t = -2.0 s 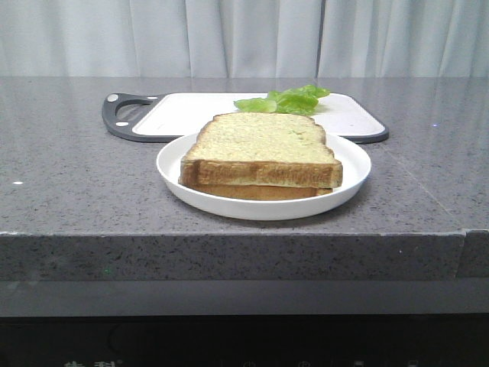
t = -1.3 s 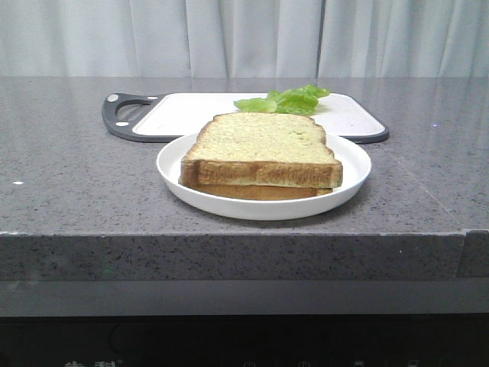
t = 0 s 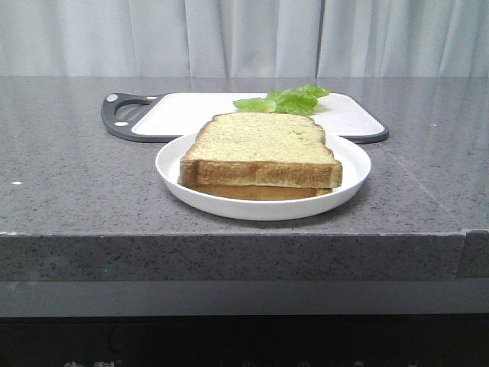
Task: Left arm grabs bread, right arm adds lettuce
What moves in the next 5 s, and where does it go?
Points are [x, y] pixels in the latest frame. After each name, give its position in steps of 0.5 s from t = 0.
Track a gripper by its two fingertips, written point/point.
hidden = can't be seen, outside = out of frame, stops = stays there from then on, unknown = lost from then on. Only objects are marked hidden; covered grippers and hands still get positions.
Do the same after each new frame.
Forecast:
slice of bread: [261, 151] [261, 151] [261, 151] [261, 151] [261, 151] [261, 151] [262, 150] [233, 125] [159, 64] [94, 51] [81, 52]
left gripper: outside outside outside outside [143, 98]/[196, 84] [184, 140]/[235, 129] [200, 146]/[238, 139] [185, 113]/[206, 108] [120, 39]/[138, 31] [41, 16]/[57, 7] [25, 14]/[41, 5]

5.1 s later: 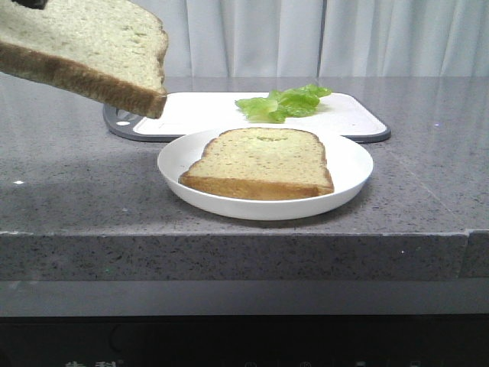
green lettuce leaf: [283, 103] [283, 103] [283, 103] [283, 103] [282, 104] [285, 80] [291, 48] [293, 61] [290, 90] [262, 124] [261, 134]
right gripper: outside [434, 27]/[487, 14] [352, 63]/[390, 51] [312, 94]/[342, 84] [302, 111]/[328, 103] [308, 88]/[326, 84] [318, 53]/[328, 54] [325, 65]/[335, 69] [327, 93]/[340, 99] [301, 128]/[313, 134] [307, 113]/[327, 114]

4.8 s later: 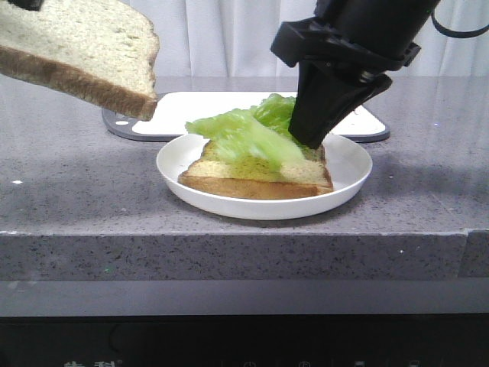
slice of bread: [73, 56] [73, 56] [75, 46] [150, 20] [235, 46] [259, 96] [261, 116] [268, 122] stops
green lettuce leaf: [259, 131] [265, 142] [266, 144] [266, 144] [266, 144] [265, 146] [265, 149] stops
left gripper: [21, 16]/[37, 7] [21, 16]/[37, 7] [22, 9]/[38, 2] outside [205, 58]/[228, 44] [206, 84]/[228, 71] [201, 112]/[228, 96] [174, 123]/[212, 93] [115, 57]/[149, 28] outside outside
right gripper: [300, 140]/[313, 145] [319, 61]/[353, 56] outside outside outside outside outside outside outside outside outside

